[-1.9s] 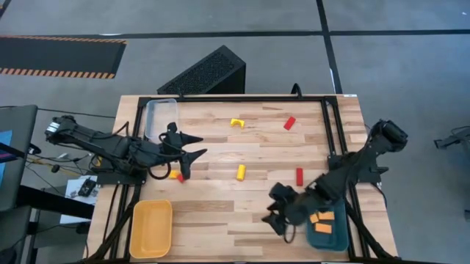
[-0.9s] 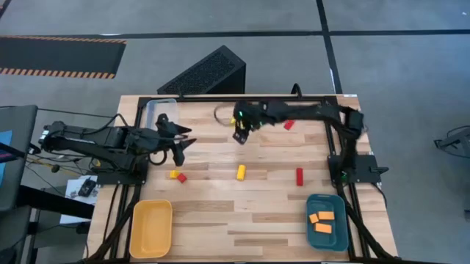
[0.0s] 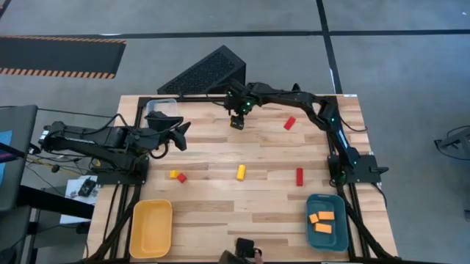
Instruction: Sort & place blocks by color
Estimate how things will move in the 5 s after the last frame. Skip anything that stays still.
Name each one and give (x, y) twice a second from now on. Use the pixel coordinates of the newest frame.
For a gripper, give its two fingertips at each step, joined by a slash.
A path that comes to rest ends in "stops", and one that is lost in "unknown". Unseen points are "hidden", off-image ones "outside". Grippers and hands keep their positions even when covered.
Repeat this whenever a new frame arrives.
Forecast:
yellow arch block: (237, 122) (237, 122) (237, 122) (219, 122) (199, 122) (184, 123) (178, 125) (174, 133) (172, 131) (170, 129) (168, 126)
robot's left gripper: (183, 118)/(190, 122) (183, 117)/(190, 122) (183, 118)/(190, 123) (177, 115)/(183, 119) (168, 114)/(174, 118) (166, 114)/(172, 119) (165, 119)/(170, 123) (162, 127)/(168, 133) (166, 128)/(174, 142) (168, 133)/(170, 137) (163, 124)/(167, 128)
robot's right gripper: (232, 121)/(235, 111) (237, 125)/(240, 115) (239, 124)/(241, 120) (233, 119)/(235, 115) (201, 120)/(202, 116) (184, 128)/(186, 125) (179, 130)/(181, 127) (176, 137)/(176, 133) (175, 140)/(175, 135) (175, 140)/(175, 135) (183, 133)/(186, 125)

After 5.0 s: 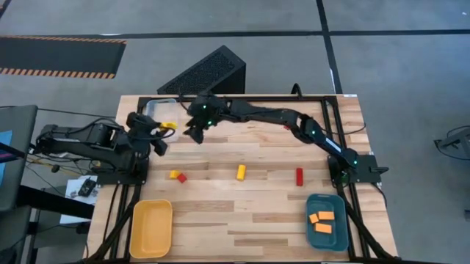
yellow arch block: (168, 126) (164, 123) hidden (158, 129) (157, 130) (157, 130) (157, 130) hidden hidden hidden hidden
yellow cylinder block: (241, 172) (241, 172) (241, 172) (241, 172) (241, 172) (241, 172) (241, 172) (240, 172) (238, 173) (236, 174) (205, 156)
robot's left gripper: (163, 124)/(167, 128) (155, 123)/(160, 125) (154, 123)/(159, 124) (154, 127)/(159, 128) (155, 116)/(166, 118) (176, 101)/(183, 107) (189, 117)/(194, 126) (188, 120)/(194, 128) (187, 121)/(194, 128) (184, 124)/(192, 131) (180, 125)/(187, 131)
robot's right gripper: (183, 133)/(186, 125) (208, 115)/(211, 107) (234, 116)/(238, 109) (237, 132)/(241, 126) (231, 145)/(236, 138) (228, 160)/(233, 151) (242, 175)/(237, 165) (248, 170)/(240, 165) (246, 175)/(240, 171) (241, 178)/(240, 172) (203, 162)/(204, 158)

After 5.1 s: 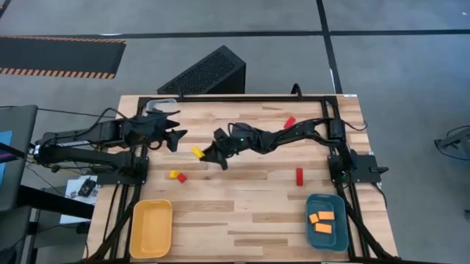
yellow cylinder block: (198, 153) (191, 131) (190, 127) (189, 122) (178, 110) (170, 115) (166, 119) (167, 121) (167, 122) (172, 122) (174, 122)
robot's left gripper: (180, 124)/(187, 131) (185, 120)/(190, 128) (191, 119)/(196, 126) (192, 119)/(194, 122) (177, 105)/(181, 107) (165, 111)/(169, 112) (165, 115)/(170, 117) (164, 118)/(169, 119) (162, 118)/(171, 120) (172, 108)/(180, 111) (190, 112)/(193, 119)
robot's right gripper: (199, 158)/(199, 154) (191, 138)/(191, 134) (191, 139)/(190, 134) (193, 132)/(191, 127) (194, 138)/(193, 130) (200, 124)/(201, 120) (207, 120)/(207, 114) (216, 119)/(220, 112) (228, 139)/(232, 135) (229, 135)/(234, 132) (231, 134)/(237, 126)

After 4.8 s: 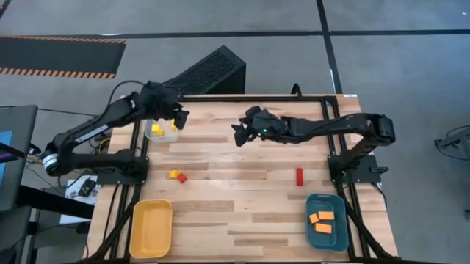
red cube: (181, 177) (181, 177) (181, 177) (181, 177) (181, 177) (181, 177) hidden hidden hidden hidden (194, 172)
robot's left gripper: (182, 107)/(188, 113) (195, 121)/(196, 129) (197, 127)/(197, 135) (194, 132)/(195, 140) (192, 138)/(193, 146) (175, 134)/(177, 141) (164, 135)/(168, 140) (163, 133)/(168, 138) stops
robot's right gripper: (231, 126)/(239, 120) (244, 154)/(251, 149) (287, 172)/(295, 169) (270, 180)/(279, 178) (239, 185)/(245, 181) (195, 177)/(199, 170) (167, 179)/(168, 167) (175, 179)/(177, 166) (183, 177)/(185, 165) (170, 178)/(171, 165) (178, 175)/(179, 163)

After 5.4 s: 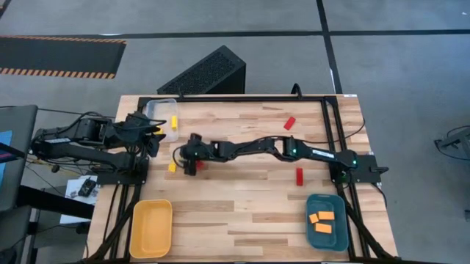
small yellow block: (172, 167) (172, 167) (173, 164) (175, 165) (176, 166) (177, 166) (177, 166) (176, 167) (176, 168) (175, 169) (180, 151)
robot's left gripper: (161, 130)/(166, 135) (159, 129)/(164, 134) (159, 128)/(164, 134) (159, 128)/(164, 133) (159, 127)/(164, 133) (159, 127)/(164, 133) (159, 127)/(164, 132) (160, 127)/(165, 132) (162, 129)/(168, 134) (163, 130)/(168, 135) (162, 139)/(165, 146)
robot's right gripper: (179, 160)/(181, 148) (169, 172)/(170, 159) (172, 174)/(173, 162) (179, 183)/(179, 170) (171, 166)/(171, 152) (173, 168)/(173, 156) (177, 170)/(176, 158) (178, 170)/(177, 162) (178, 171)/(178, 168) (178, 169)/(178, 169) (183, 152)/(183, 152)

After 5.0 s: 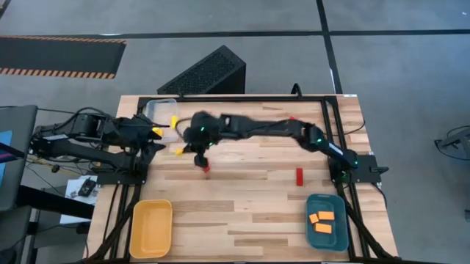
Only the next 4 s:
small yellow block: (180, 151) (181, 136) (180, 137) (177, 131) (171, 114) (168, 119) (166, 125) (166, 125) hidden
robot's left gripper: (162, 139)/(165, 146) (176, 128)/(179, 144) (182, 134)/(183, 144) (180, 127)/(181, 130) (173, 114)/(175, 116) (168, 121)/(171, 122) (164, 122)/(169, 124) (168, 106)/(176, 111) (177, 111)/(184, 118)
robot's right gripper: (183, 152)/(183, 152) (186, 138)/(186, 138) (185, 140)/(185, 140) (188, 132)/(188, 129) (207, 125)/(209, 118) (216, 139)/(218, 132) (221, 146)/(223, 140) (224, 143)/(227, 137) (242, 144)/(247, 141)

